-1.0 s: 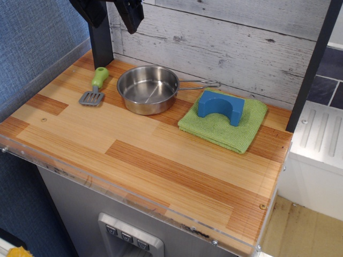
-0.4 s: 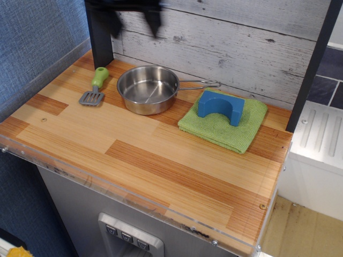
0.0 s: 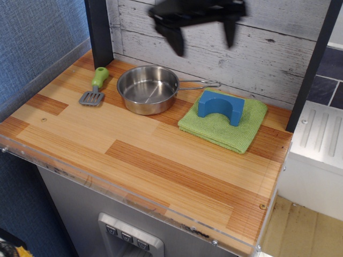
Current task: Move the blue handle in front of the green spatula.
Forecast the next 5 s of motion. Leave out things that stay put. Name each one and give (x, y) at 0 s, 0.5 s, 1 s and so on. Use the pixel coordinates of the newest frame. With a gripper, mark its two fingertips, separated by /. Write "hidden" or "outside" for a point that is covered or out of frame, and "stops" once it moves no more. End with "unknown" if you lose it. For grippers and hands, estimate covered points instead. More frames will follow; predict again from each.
blue arch block: (221, 108) (221, 108) (221, 108) (221, 108) (221, 108) (221, 108) (219, 111) (232, 94) (226, 71) (151, 59) (93, 67)
black robot gripper: (181, 56)/(230, 48) (213, 90)/(251, 68) (228, 101)/(249, 71) (221, 104)/(237, 76) (216, 114)/(230, 87) (217, 116)/(227, 98) (219, 118)/(223, 107) (231, 99)/(236, 89) (223, 76)/(232, 65) (147, 65)/(157, 55) (91, 73)/(99, 63)

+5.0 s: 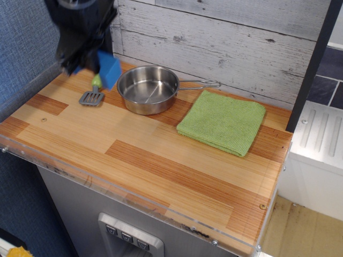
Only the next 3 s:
blue arch block: (93, 67) (78, 93) (70, 109) (82, 114) (88, 118) (90, 116) (91, 115)
black robot gripper: (91, 73)/(99, 63) (76, 98)/(84, 89) (69, 114)/(77, 104) (80, 119)/(87, 108) (85, 128)/(98, 107) (93, 112)/(110, 87) (107, 87)/(126, 60)

